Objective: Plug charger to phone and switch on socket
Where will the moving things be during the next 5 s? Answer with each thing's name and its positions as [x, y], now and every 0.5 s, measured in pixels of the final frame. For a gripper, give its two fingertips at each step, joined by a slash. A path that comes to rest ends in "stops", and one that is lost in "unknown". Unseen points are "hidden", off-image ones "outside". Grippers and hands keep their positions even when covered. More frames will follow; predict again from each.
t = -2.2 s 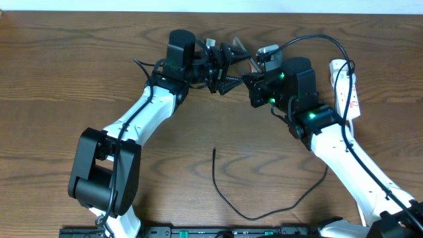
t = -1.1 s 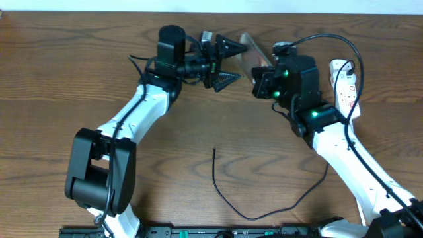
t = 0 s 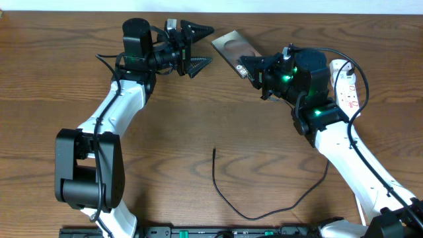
Galaxy smartphone: [239, 55] [231, 57] [228, 59] [228, 59] [228, 59] [227, 59] [219, 57] [198, 53] [177, 49] [132, 54] [113, 59]
robot's left gripper: [211, 56]/[213, 30] [217, 56]/[220, 30] [224, 54]/[227, 35] [224, 51]/[226, 38] [224, 49]/[225, 39] [226, 49]/[227, 41] [227, 45]/[227, 43] [227, 46]/[227, 44] [182, 33]/[182, 32] [122, 38]/[122, 36] [111, 40]/[111, 39]
robot's right gripper: [241, 59]/[241, 60] [231, 61]/[231, 62] [227, 63]/[227, 63] [228, 62]/[228, 62] [226, 63]/[226, 63] [226, 63]/[226, 63] [226, 63]/[226, 63] [226, 46]/[226, 75] [221, 50]/[226, 76] [215, 67]/[230, 83] [202, 128]/[229, 136]

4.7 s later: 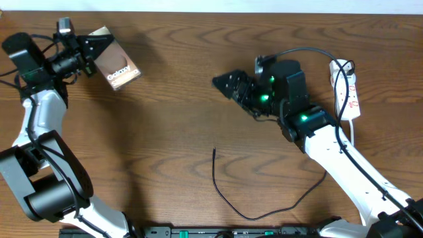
robot's right gripper: [214, 84]/[232, 99] [194, 132]/[222, 135] [199, 124]/[231, 130] [205, 142]/[236, 148] [200, 148]/[231, 150] [203, 150]/[232, 152] [200, 153]/[224, 155] [199, 154]/[223, 157] [203, 156]/[220, 158] [208, 156]/[217, 157] [209, 155]/[216, 156]

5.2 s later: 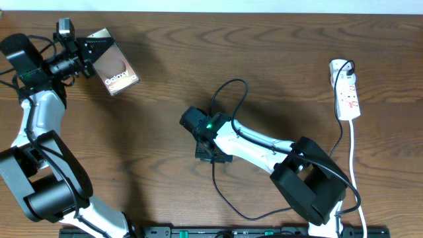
Galaxy smartphone: [113, 61] [113, 61] [113, 61] [113, 61] [113, 61] [113, 61] [122, 61] [144, 55] [158, 47] [158, 46] [157, 43]
black charging cable: [301, 199] [301, 199] [301, 199] [301, 199] [299, 200] [292, 187] [286, 180] [279, 177] [273, 170] [269, 164] [267, 162]
robot's left gripper: [113, 42]/[113, 41] [113, 42]/[113, 41] [113, 42]/[113, 41] [113, 42]/[113, 41] [113, 42]/[113, 41] [113, 42]/[113, 41] [126, 42]/[126, 41] [155, 34]/[155, 33] [162, 26]/[162, 25] [162, 26]/[162, 25] [161, 21]/[161, 20]
robot's right gripper: [209, 155]/[216, 156] [210, 155]/[216, 156] [210, 155]/[215, 156] [213, 155]/[213, 155] [213, 149]/[213, 149] [202, 126]/[202, 126] [194, 122]/[194, 122] [186, 114]/[186, 114] [183, 107]/[183, 107] [179, 98]/[179, 98] [178, 93]/[178, 93]

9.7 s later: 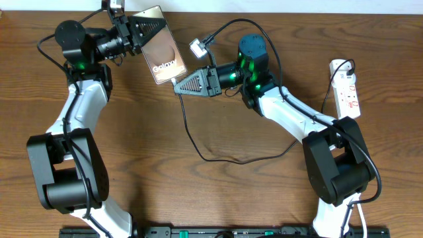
Galaxy smartphone: [159, 45] [159, 46] [159, 46] [158, 45] [157, 45] [157, 44] [159, 48] [154, 53] [133, 52] [131, 59] [141, 82]
black charging cable: [264, 158] [264, 158] [264, 158] [264, 157] [264, 157] [264, 157] [264, 157] [262, 155] [253, 148] [252, 147] [261, 159]
robot's left gripper: [165, 24]/[165, 23] [165, 25]/[165, 24] [165, 25]/[165, 24] [164, 24]/[164, 24] [163, 24]/[163, 23] [163, 23]/[163, 23] [168, 30]/[168, 29] [165, 32]/[165, 32] [134, 31]/[134, 30] [135, 35]/[135, 34] [148, 71]/[148, 70]
robot's right gripper: [176, 88]/[176, 88] [175, 88]/[175, 88] [175, 87]/[175, 87] [174, 86]/[174, 86] [173, 84]/[173, 84] [173, 84]/[173, 84] [171, 72]/[176, 76] [173, 70]/[177, 75] [184, 76]/[195, 87] [212, 84]/[235, 93] [236, 73]/[267, 80]

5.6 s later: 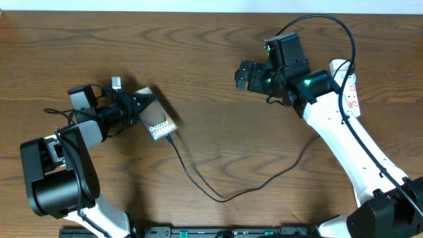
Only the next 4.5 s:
Galaxy smartphone: [154, 114] [152, 121] [149, 128] [149, 130] [149, 132] [149, 135] [149, 136] [151, 138] stops
black charging cable: [274, 177] [276, 179] [277, 180] [277, 180] [277, 180] [277, 183] [277, 183] [280, 187] stops
robot's left gripper: [153, 99]/[153, 98] [149, 109]/[150, 108] [146, 117]/[148, 113] [146, 118]/[149, 112] [145, 120]/[150, 109] [144, 125]/[150, 113] [144, 126]/[150, 114] [144, 132]/[150, 118] stops

